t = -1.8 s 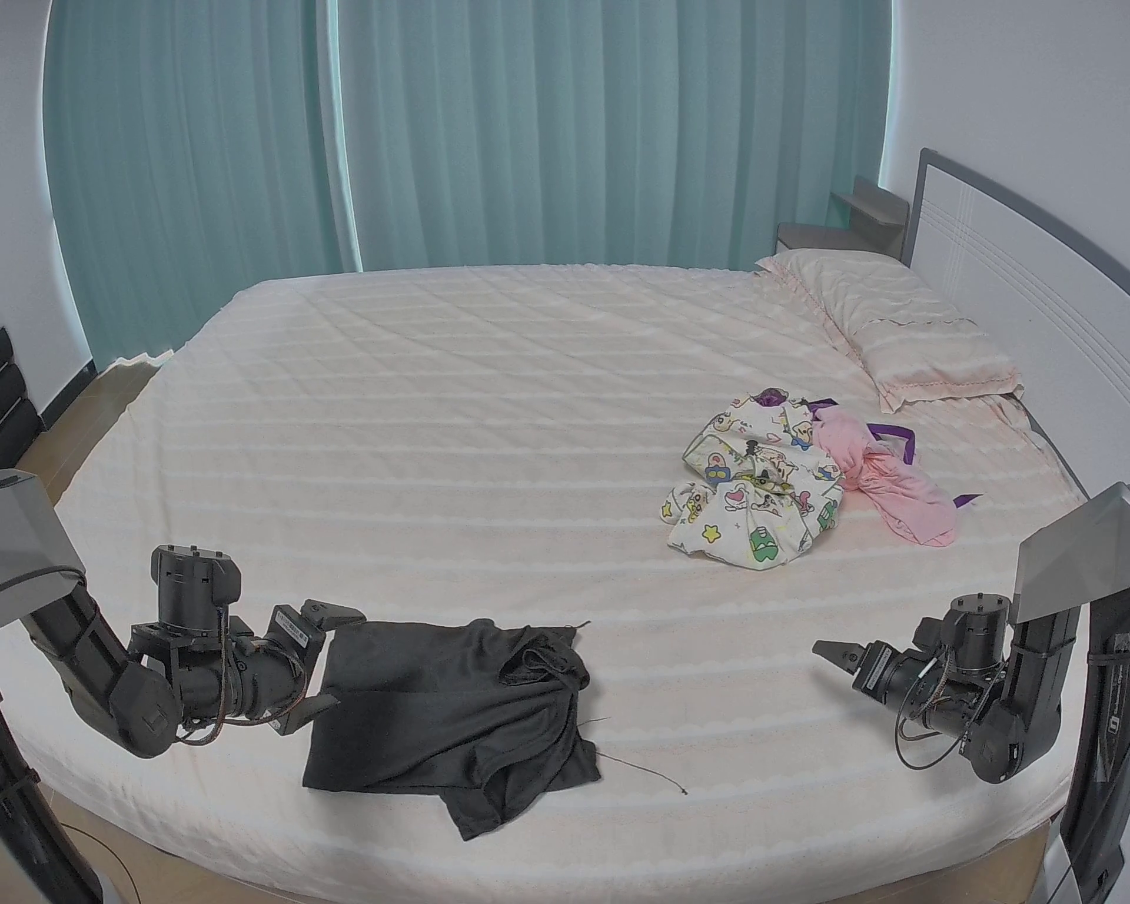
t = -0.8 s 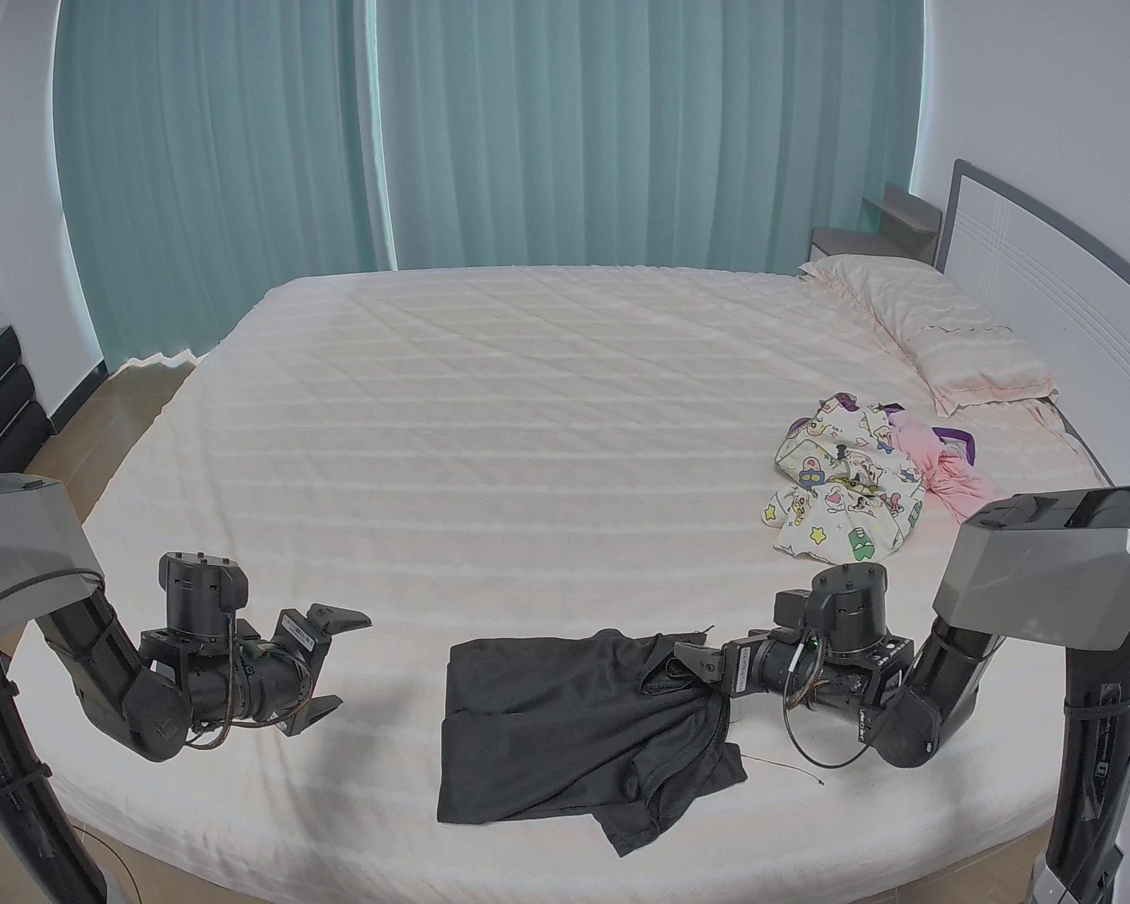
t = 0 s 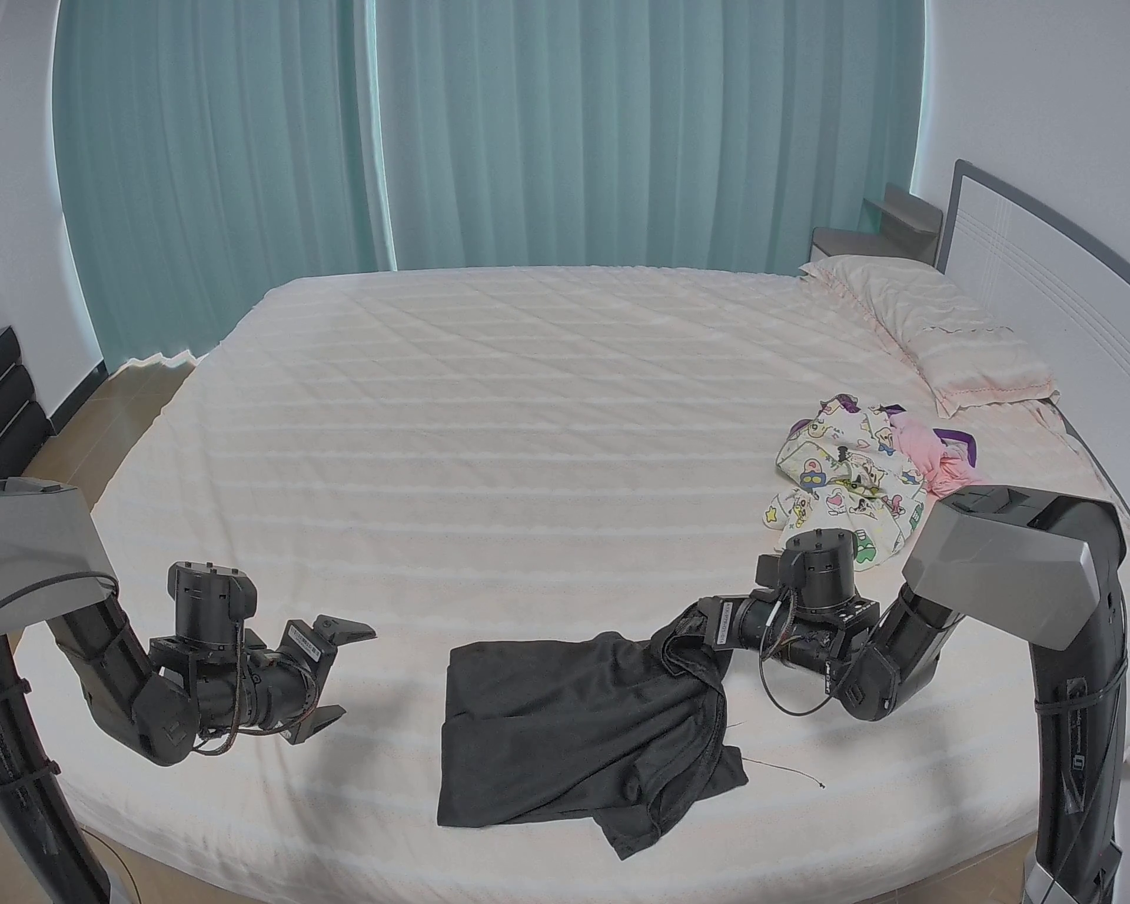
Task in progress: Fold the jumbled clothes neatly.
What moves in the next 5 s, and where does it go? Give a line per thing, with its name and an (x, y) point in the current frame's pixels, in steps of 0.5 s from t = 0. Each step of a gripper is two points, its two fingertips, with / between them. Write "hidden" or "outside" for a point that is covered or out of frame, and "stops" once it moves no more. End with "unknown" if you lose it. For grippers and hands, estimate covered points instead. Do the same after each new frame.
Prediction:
black garment: (591, 726) (595, 724) (595, 726) (595, 725) (596, 725) (597, 720) (595, 701) (594, 682) (593, 667) stops
robot's right gripper: (704, 600)/(708, 600) (718, 600)/(732, 602) (701, 584)/(759, 604) (658, 618)/(719, 630) (716, 607)/(719, 608) (732, 605)/(744, 610) (710, 623)/(768, 649) (666, 715)/(733, 729) (623, 722)/(695, 724) (675, 731)/(679, 731) (732, 694)/(735, 693)

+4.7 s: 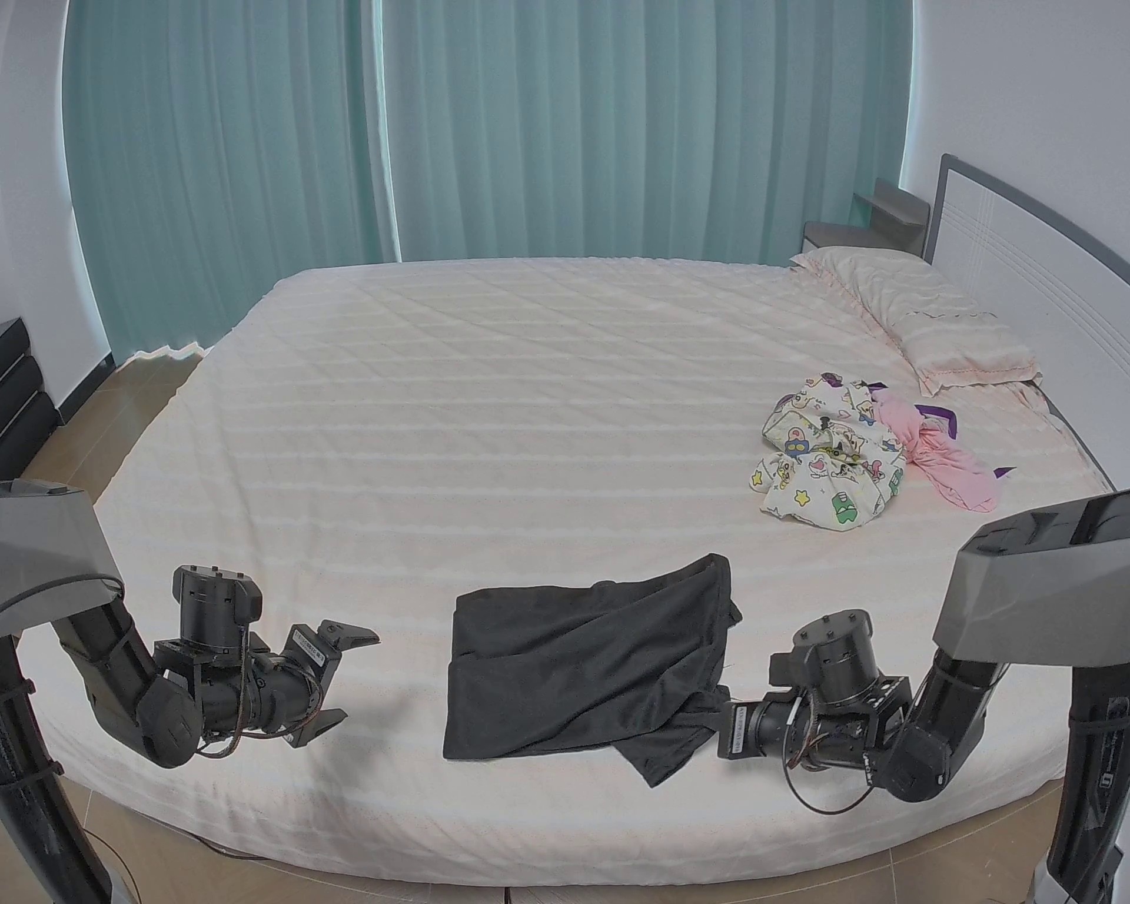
black garment: (595, 667) (599, 666) (601, 663) (605, 665) (606, 667) (606, 667) (608, 685) (611, 708) (613, 705) stops
robot's right gripper: (706, 716)/(710, 716) (740, 676)/(744, 675) (746, 617)/(750, 616) (772, 680)/(775, 678) (747, 747)/(796, 711) (751, 631)/(804, 632) (699, 582)/(752, 601) (725, 585)/(727, 586) (730, 569)/(746, 582) (737, 622)/(786, 654) (736, 740)/(777, 748)

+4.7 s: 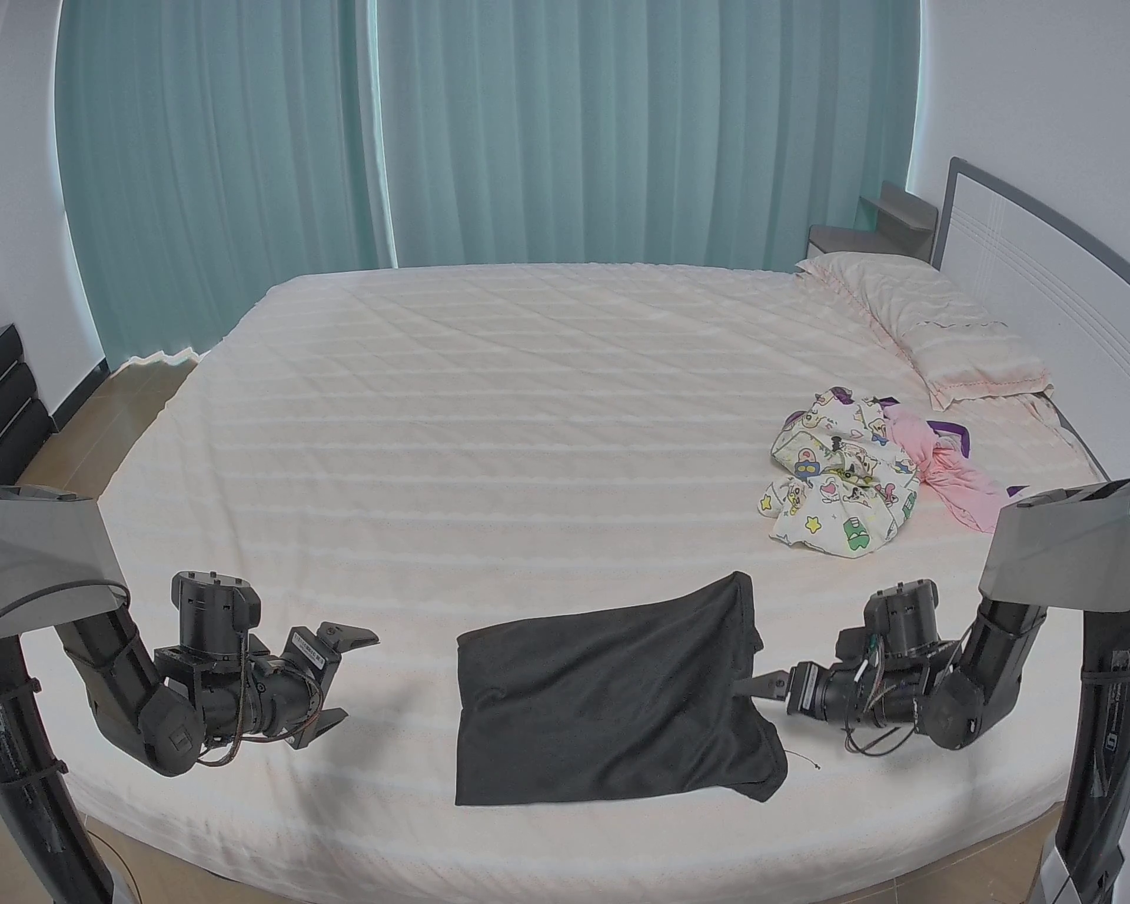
robot's left gripper: (344, 711)/(374, 639) (344, 712)/(375, 639) (345, 711)/(375, 639) (361, 726)/(401, 661) (376, 738)/(423, 677) (378, 741)/(425, 681) (386, 744)/(435, 685) (388, 744)/(437, 685) (391, 745)/(446, 692) (436, 716)/(510, 696) (473, 722)/(547, 706)
robot's right gripper: (736, 685)/(789, 706) (764, 761)/(769, 761) (792, 772)/(797, 772) (760, 718)/(814, 728) (718, 685)/(775, 695) (667, 687)/(724, 694) (680, 682)/(736, 690) (701, 677)/(758, 687) (748, 674)/(802, 690) (782, 664)/(827, 696) (774, 680)/(821, 710)

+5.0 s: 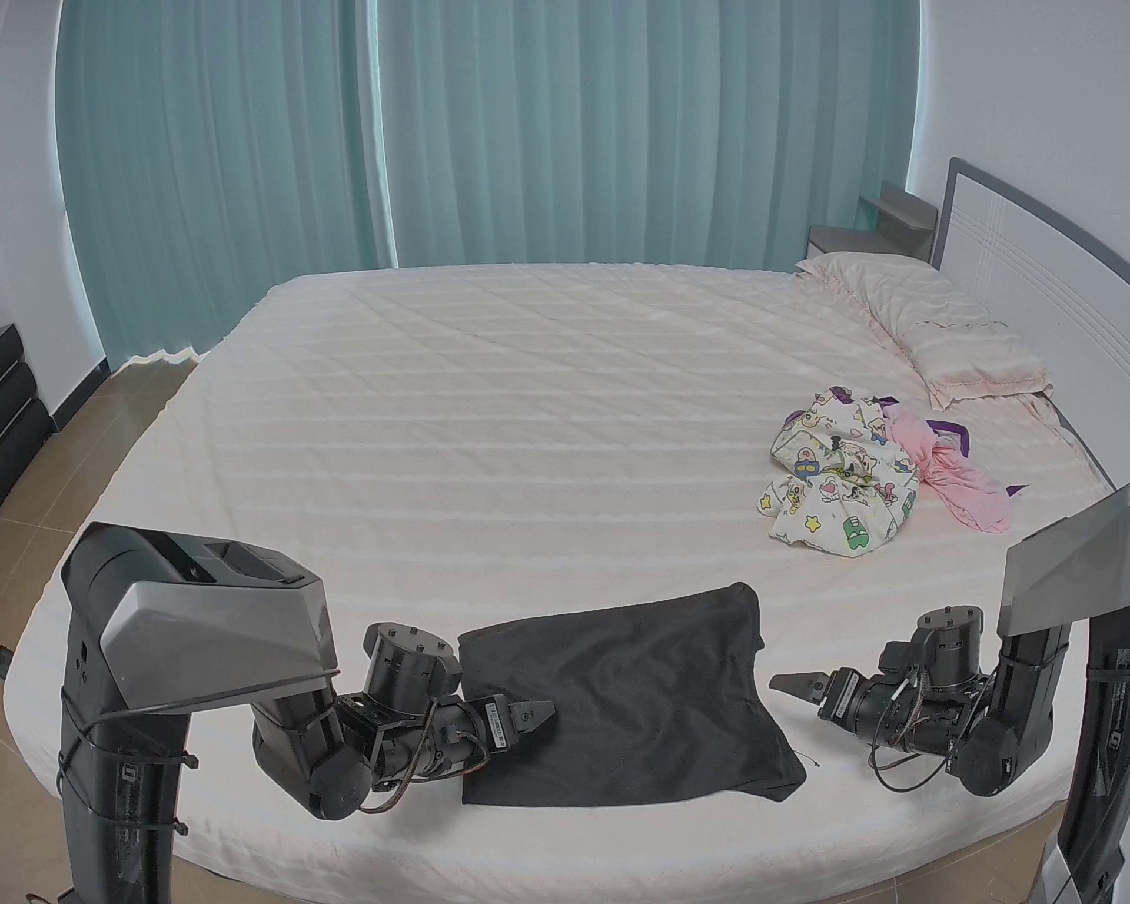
black garment: (621, 703) (618, 702) (613, 702) (604, 706) (592, 711) (589, 715) (591, 719) (592, 724) (595, 727) stops
robot's left gripper: (473, 722)/(547, 706) (509, 717)/(549, 708) (508, 704)/(514, 701) (490, 707)/(497, 704) (473, 706)/(479, 704) (467, 711)/(473, 708) (442, 734)/(503, 711) (425, 702)/(483, 665) (410, 691)/(462, 649) stops
robot's right gripper: (774, 680)/(821, 710) (772, 681)/(819, 711) (775, 685)/(822, 715) (775, 686)/(821, 715) (776, 695)/(822, 724) (775, 696)/(822, 724) (774, 696)/(820, 725) (721, 740)/(777, 757) (745, 809)/(750, 809) (756, 814)/(776, 811) (734, 695)/(793, 703)

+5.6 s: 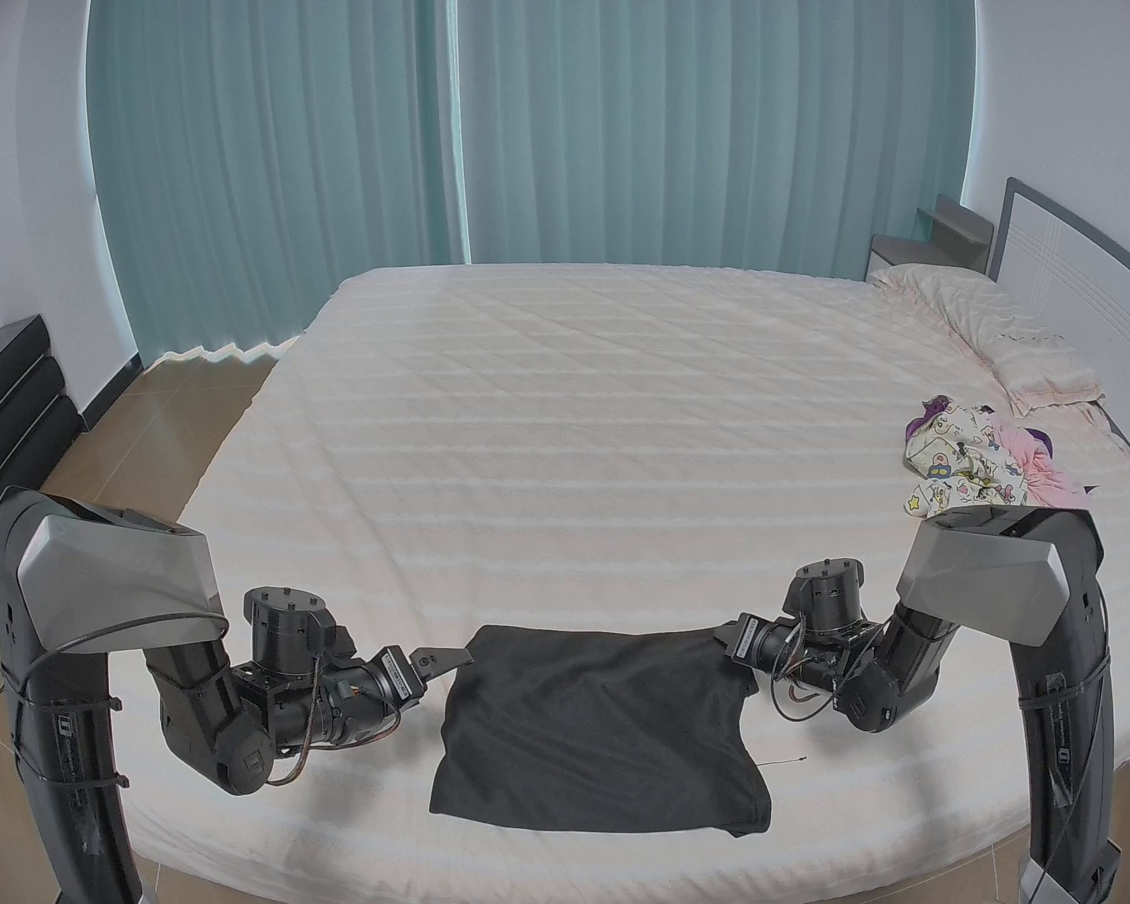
robot's left gripper: (415, 697)/(467, 656) (415, 700)/(467, 659) (415, 699)/(467, 658) (398, 667)/(450, 624) (288, 595)/(353, 561) (194, 606)/(255, 579) (117, 669)/(182, 672) (66, 745)/(140, 782) (16, 732)/(88, 752) outside/(68, 746) (26, 735)/(107, 773)
robot's right gripper: (720, 628)/(741, 636) (744, 617)/(746, 618) (738, 594)/(790, 624) (827, 595)/(878, 627) (932, 561)/(981, 585) (992, 623)/(1041, 629) (1022, 751)/(1069, 722) (1040, 775)/(1092, 722) (1055, 767)/(1118, 721) stops

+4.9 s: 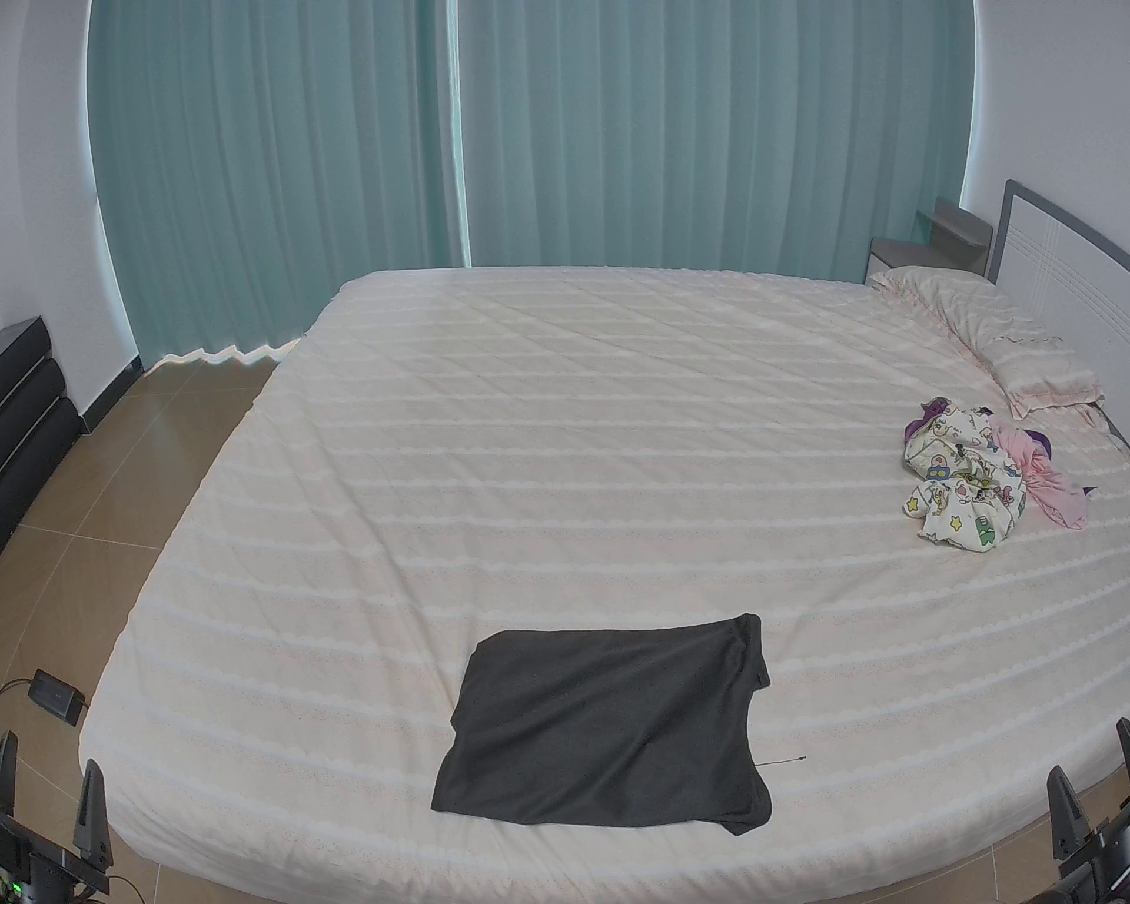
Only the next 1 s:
robot's left gripper: (13, 734)/(91, 762) (67, 757)/(153, 813) (68, 757)/(151, 812)

